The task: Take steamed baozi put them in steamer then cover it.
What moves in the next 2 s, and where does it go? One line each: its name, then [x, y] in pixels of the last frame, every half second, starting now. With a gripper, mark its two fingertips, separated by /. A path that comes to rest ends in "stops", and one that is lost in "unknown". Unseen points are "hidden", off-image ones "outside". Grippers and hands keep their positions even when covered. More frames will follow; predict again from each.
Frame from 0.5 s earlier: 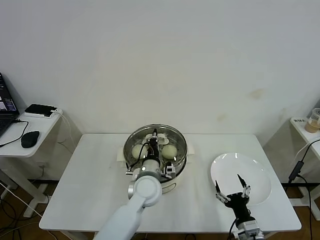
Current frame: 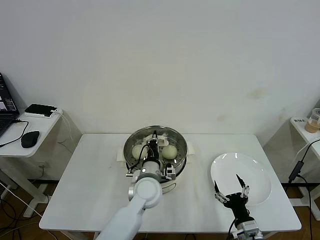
robot's left gripper: [155, 131]/[155, 132] [155, 130]/[155, 132] [153, 126]/[155, 138] [140, 132]/[147, 147] [106, 152]/[129, 161]
robot's right gripper: [237, 175]/[216, 180] [236, 175]/[215, 181] [235, 177]/[214, 182] [236, 179]/[215, 185] [232, 182]/[212, 188]

